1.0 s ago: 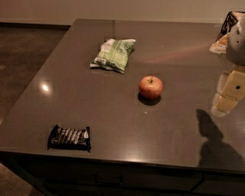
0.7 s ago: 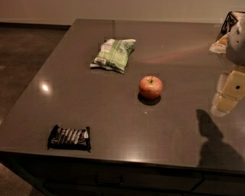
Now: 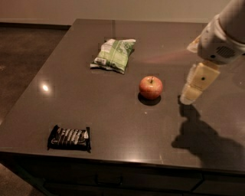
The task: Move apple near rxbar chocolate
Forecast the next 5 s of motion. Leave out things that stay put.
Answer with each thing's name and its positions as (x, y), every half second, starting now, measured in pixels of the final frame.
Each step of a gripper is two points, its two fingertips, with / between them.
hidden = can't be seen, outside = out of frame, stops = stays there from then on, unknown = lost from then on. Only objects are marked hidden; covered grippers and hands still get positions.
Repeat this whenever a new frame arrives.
red apple: (150, 87) (150, 87) (150, 87) (150, 87) (150, 87) (149, 85) (142, 85) (119, 92) (99, 101) (93, 107) (92, 108)
robot gripper: (185, 102)/(189, 48) (165, 99)/(172, 52) (150, 100)/(159, 57) (147, 103)/(154, 60) (144, 102)/(149, 67) (143, 97)/(146, 76) (137, 97)/(139, 75) (117, 106)/(116, 81) (100, 117)/(95, 89) (95, 123)/(88, 92) (96, 129)/(87, 86)

